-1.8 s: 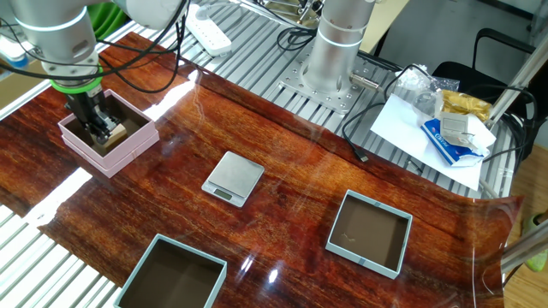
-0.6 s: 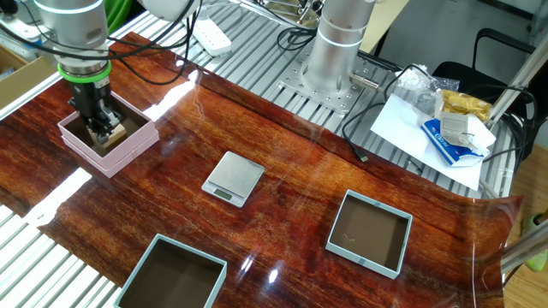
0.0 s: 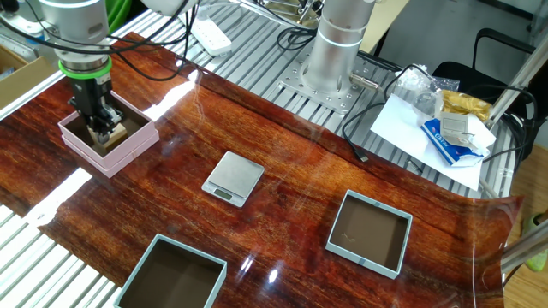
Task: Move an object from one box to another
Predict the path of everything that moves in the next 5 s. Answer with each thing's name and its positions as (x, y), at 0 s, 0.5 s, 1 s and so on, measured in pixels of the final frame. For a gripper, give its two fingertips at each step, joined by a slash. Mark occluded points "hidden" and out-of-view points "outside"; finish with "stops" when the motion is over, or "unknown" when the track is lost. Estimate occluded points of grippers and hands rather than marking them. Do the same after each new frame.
gripper: (104, 141)/(104, 141) (102, 142)/(102, 142) (102, 141)/(102, 141) (104, 140)/(98, 135) (105, 139)/(94, 130) (105, 139)/(91, 128) (107, 139)/(90, 126) (104, 136)/(94, 130) (98, 134)/(98, 134) stops

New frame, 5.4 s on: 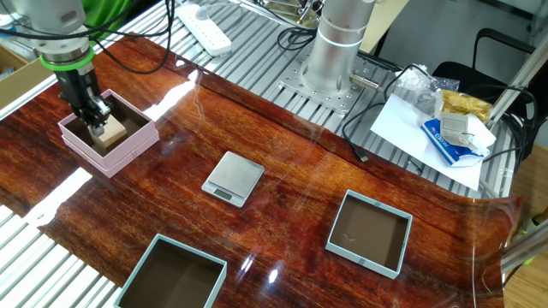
gripper: (99, 134)/(99, 134) (100, 133)/(100, 133) (98, 134)/(98, 134) (101, 138)/(95, 134) (98, 143)/(86, 134) (97, 142)/(85, 134) (100, 139)/(82, 126) (100, 138)/(81, 126) (94, 136)/(84, 130) (89, 136)/(89, 136) (90, 136)/(90, 136)

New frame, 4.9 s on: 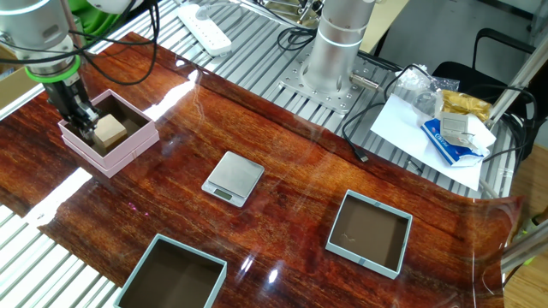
gripper: (90, 136)/(90, 136) (89, 136)/(89, 136) (93, 138)/(87, 134) (91, 136)/(90, 135) (88, 137)/(88, 137) (89, 137)/(89, 137) (89, 137)/(89, 137) (89, 137)/(89, 137) (90, 135)/(84, 132) (91, 130)/(80, 124) (98, 117)/(84, 110)

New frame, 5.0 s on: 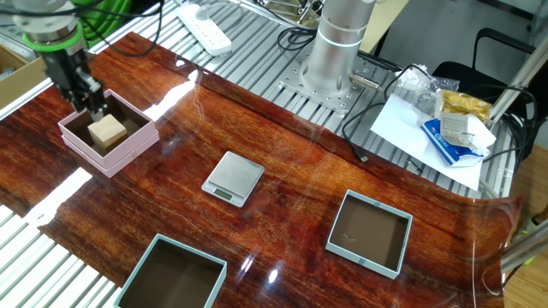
gripper: (98, 117)/(84, 110) (93, 110)/(79, 103) (86, 102)/(71, 95) (86, 99)/(75, 94) (80, 97)/(80, 97) (79, 98)/(79, 98) (80, 97)/(80, 97) (79, 97)/(79, 97) (80, 97)/(80, 97) (74, 103)/(74, 103) (74, 106)/(74, 106)

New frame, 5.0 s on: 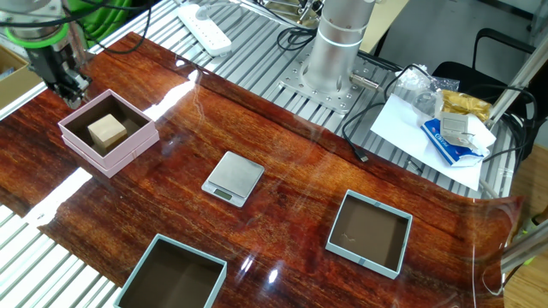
gripper: (74, 106)/(74, 106) (78, 112)/(78, 112) (78, 124)/(78, 124) (82, 131)/(82, 131) (87, 136)/(87, 136) stops

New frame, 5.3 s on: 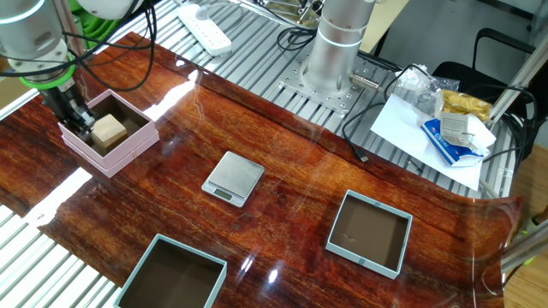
gripper: (86, 137)/(86, 137) (85, 138)/(85, 138) (87, 136)/(87, 136) (85, 138)/(85, 138) (86, 134)/(86, 134) (88, 134)/(82, 130) (90, 133)/(79, 125) (91, 125)/(79, 118) (99, 120)/(86, 112) (108, 119)/(95, 112) (108, 119)/(95, 111)

